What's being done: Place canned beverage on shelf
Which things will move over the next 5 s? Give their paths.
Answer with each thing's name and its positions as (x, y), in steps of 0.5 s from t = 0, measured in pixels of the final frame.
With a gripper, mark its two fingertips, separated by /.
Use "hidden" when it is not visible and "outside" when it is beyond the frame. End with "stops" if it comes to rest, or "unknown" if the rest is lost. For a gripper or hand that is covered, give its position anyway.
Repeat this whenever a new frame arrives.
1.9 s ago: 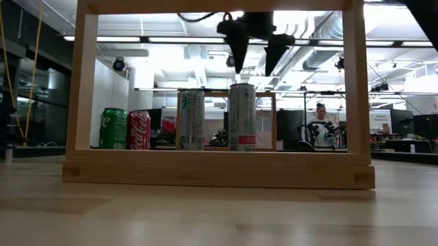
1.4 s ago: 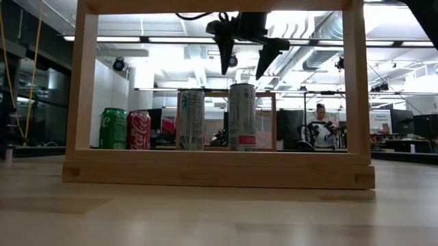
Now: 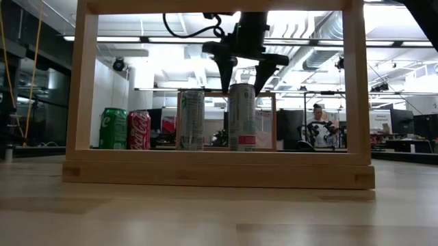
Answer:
slim silver beverage can: (242, 119) (234, 103) (231, 101) (226, 119) (216, 118) (213, 118) (214, 119) (213, 118) (212, 118) stops
robot's right gripper: (227, 95)/(253, 97) (229, 74)/(239, 77) (233, 74)/(229, 78) (225, 94)/(219, 94) (218, 93)/(214, 95) (216, 93)/(213, 95) (218, 94)/(215, 95) (215, 92)/(212, 94) (214, 92)/(212, 94) (211, 98)/(210, 100) (213, 102)/(212, 102)

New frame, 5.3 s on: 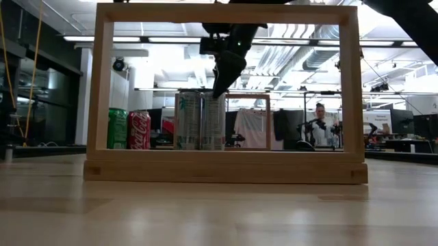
robot's left gripper: outside outside outside outside outside (144, 25)/(147, 3) outside outside outside outside outside
robot's right gripper: (215, 96)/(213, 97) (223, 63)/(219, 70) (229, 36)/(233, 61) (253, 26)/(256, 47) (295, 29)/(308, 49) (313, 72)/(328, 85) (315, 81)/(328, 93) (301, 73)/(313, 87) stops

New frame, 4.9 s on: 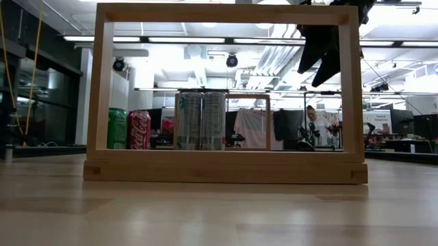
slim silver can with palm logo: hidden hidden hidden hidden hidden (130, 7) (169, 9) (184, 11) (201, 17) (225, 14) (239, 9)
robot's right gripper: (299, 75)/(312, 87) (299, 75)/(312, 87) (299, 75)/(312, 87) (299, 74)/(312, 87) (298, 74)/(312, 87) outside/(257, 33) outside/(245, 13) outside outside outside outside/(220, 4)

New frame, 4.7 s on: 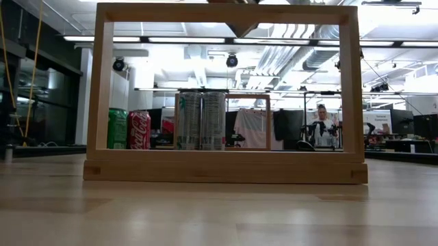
slim silver can with palm logo: (233, 11) (242, 8) (254, 8) (280, 16) (321, 30) (315, 31) (274, 27) (246, 17) (241, 9) (240, 8) (224, 16)
robot's right gripper: outside/(226, 4) outside outside outside/(265, 28) (328, 14)/(318, 46) (295, 15)/(292, 42) (256, 23)/(259, 43) outside/(235, 8) outside/(231, 0) outside outside/(236, 8)

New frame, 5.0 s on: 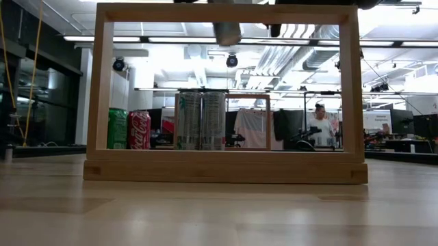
slim silver can with palm logo: (224, 16) (214, 40) (231, 57) (249, 74) (254, 86) (251, 94) (252, 94) (255, 92) (253, 91) (254, 92) (258, 93)
robot's left gripper: outside (219, 16)/(227, 5) (239, 37)/(251, 28) (256, 46)/(268, 43) (262, 57)/(273, 55) (260, 63)/(272, 63) (261, 62)/(272, 62) (266, 59)/(277, 57) (263, 58)/(275, 58) stops
robot's right gripper: outside/(236, 8) outside/(249, 11) outside/(265, 14) (242, 25)/(258, 47) (244, 46)/(263, 65) (245, 58)/(265, 75) (248, 62)/(266, 76) (243, 58)/(263, 74) (244, 60)/(265, 75) (248, 62)/(264, 75) (249, 64)/(266, 76)

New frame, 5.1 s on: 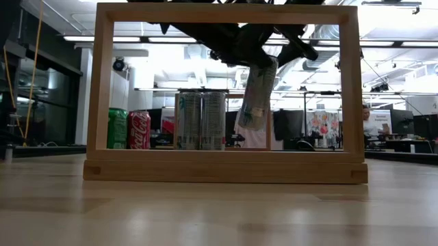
slim silver can with palm logo: (259, 94) (261, 101) (248, 104) (242, 115) (240, 119) (239, 122) stops
robot's left gripper: (259, 62)/(274, 62) (219, 50)/(229, 43) (161, 1)/outside (149, 2)/outside stops
robot's right gripper: (251, 65)/(267, 76) (252, 70)/(267, 81) (241, 74)/(255, 86) (230, 88)/(244, 96) (229, 96)/(244, 103) (227, 95)/(245, 103) (232, 78)/(249, 88) (263, 72)/(275, 81) (217, 96)/(217, 97) (206, 118)/(206, 118) (209, 115)/(209, 115)

